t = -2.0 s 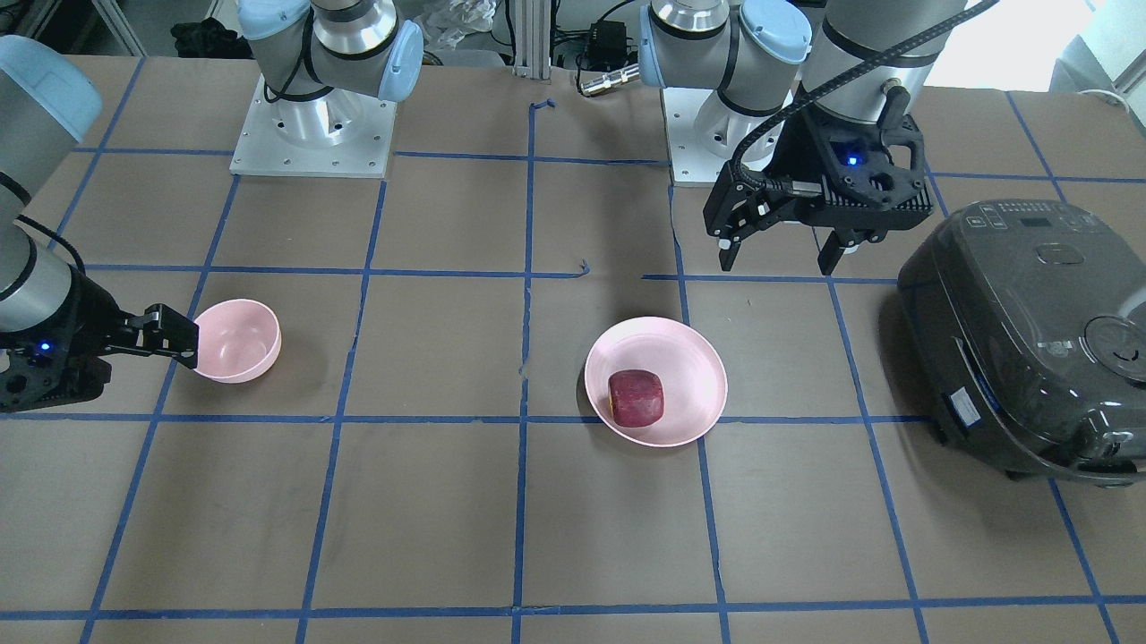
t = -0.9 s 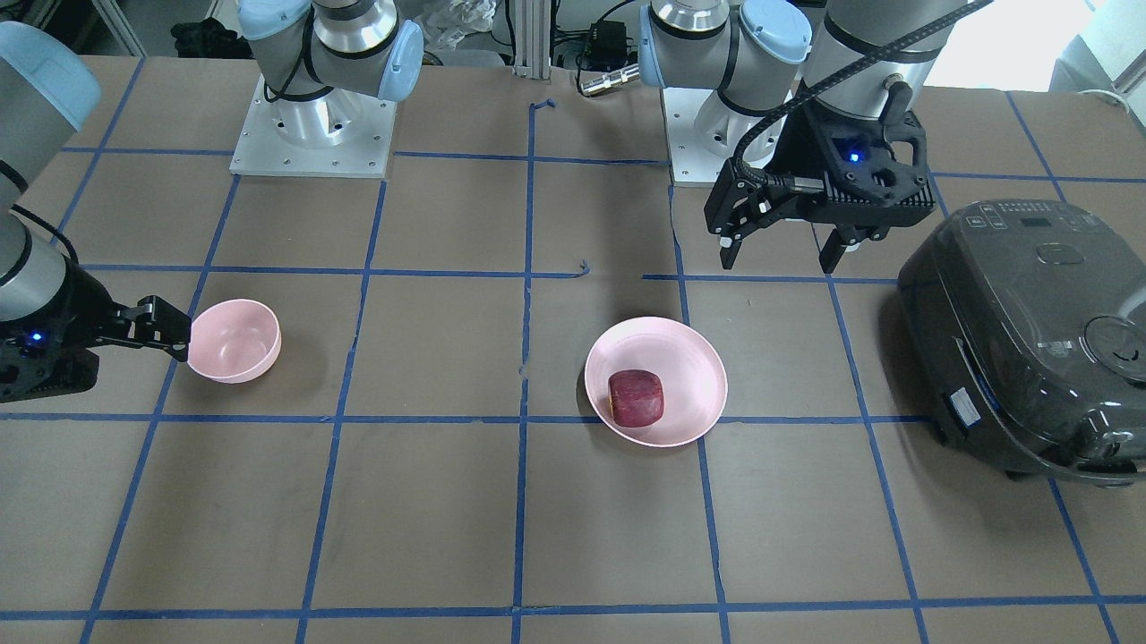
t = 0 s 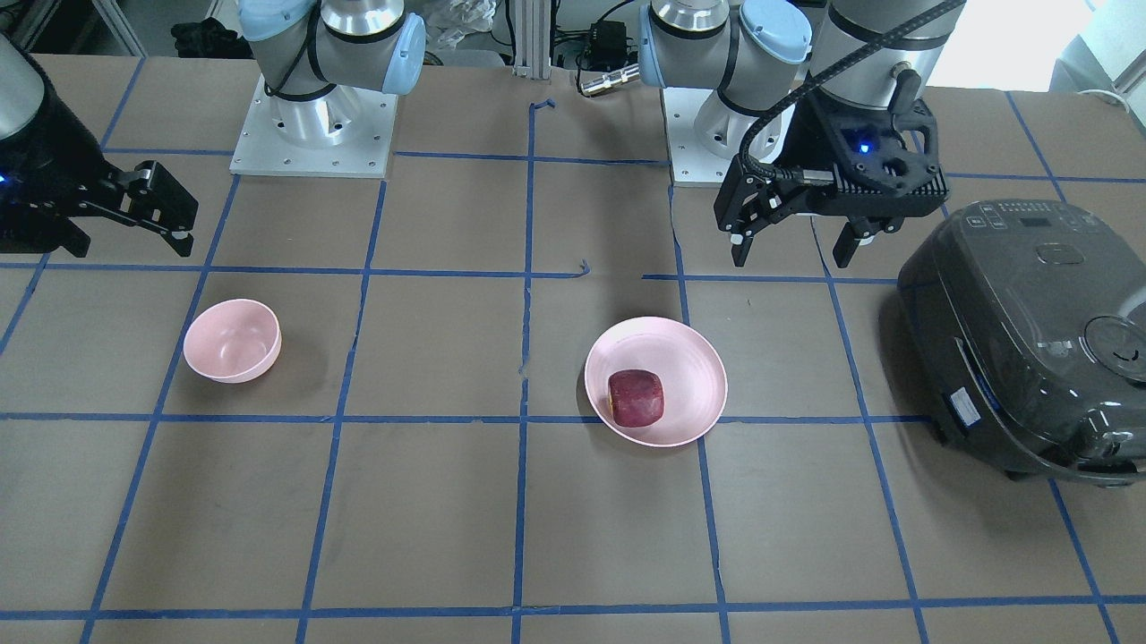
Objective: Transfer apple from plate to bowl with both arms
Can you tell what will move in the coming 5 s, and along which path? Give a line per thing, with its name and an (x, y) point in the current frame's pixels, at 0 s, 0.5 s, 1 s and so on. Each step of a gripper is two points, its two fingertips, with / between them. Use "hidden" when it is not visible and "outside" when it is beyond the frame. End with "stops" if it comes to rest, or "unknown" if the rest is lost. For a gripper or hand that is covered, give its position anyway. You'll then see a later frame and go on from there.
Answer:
small pink bowl: (233, 340) (233, 340) (233, 340) (233, 340) (233, 340) (233, 340) (233, 340) (233, 340) (239, 341) (260, 345) (323, 349)
robot's left gripper: (834, 263)/(742, 262) (817, 263)/(727, 265) (802, 270)/(714, 272) (775, 317)/(691, 319) (716, 386)/(641, 390) (672, 404)/(604, 409) (664, 414)/(599, 420) (662, 412)/(600, 417) (657, 414)/(605, 418) (659, 408)/(610, 413) (671, 409)/(620, 414)
robot's right gripper: (186, 249)/(90, 249) (249, 250)/(157, 248) (279, 247)/(187, 244) (278, 237)/(187, 232) (187, 269)/(98, 270) (142, 312)/(64, 321) (192, 333)/(125, 343) (209, 346)/(148, 355) (198, 351)/(179, 354) (197, 351)/(195, 351) (313, 354)/(310, 355)

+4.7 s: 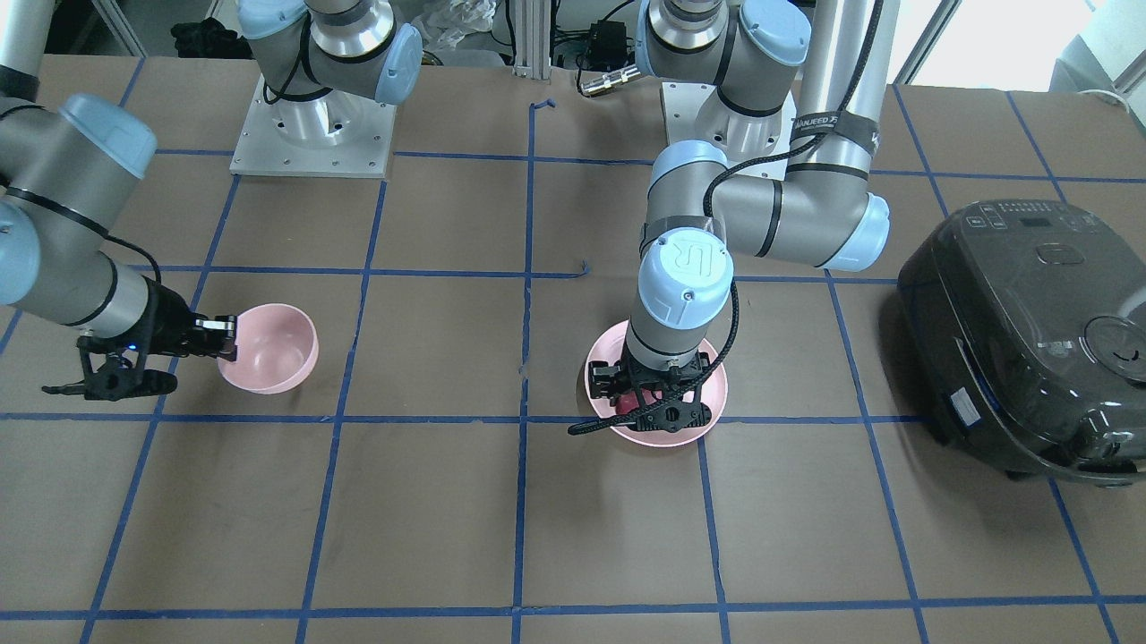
dark red apple: (636, 397) (650, 400) (659, 401) (654, 394) (609, 379) (534, 357) (462, 319) (433, 324) (419, 347) (437, 351) (446, 352)
small pink bowl: (269, 347) (364, 351) (432, 354) (432, 354) (432, 354) (432, 354) (432, 354) (432, 354) (432, 354) (440, 353) (442, 350)
robot's left gripper: (662, 407)/(611, 411) (683, 411)/(632, 416) (688, 409)/(636, 413) (683, 406)/(631, 409) (651, 392)/(598, 397) (559, 365)/(505, 369) (477, 319)/(423, 323) (450, 329)/(396, 334) (440, 352)/(387, 357) (447, 360)/(394, 365) (458, 359)/(391, 365)
robot's right gripper: (231, 353)/(229, 353) (367, 353)/(364, 353) (395, 359)/(392, 359) (395, 353)/(391, 353) (388, 350)/(338, 351) (274, 323)/(198, 317) (210, 306)/(123, 306) (202, 307)/(114, 308) stops

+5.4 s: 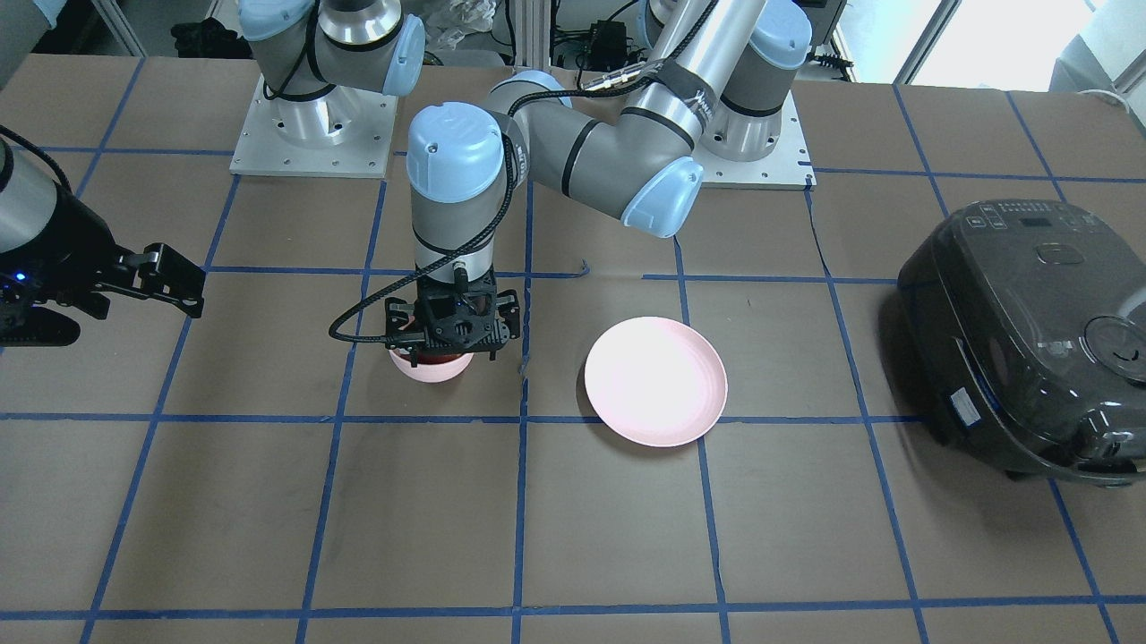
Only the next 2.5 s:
robot's left gripper: (483, 363)/(412, 369) (571, 365)/(495, 369) (714, 336)/(633, 334) (819, 271)/(733, 266) (860, 255)/(769, 254) (870, 251)/(777, 251)

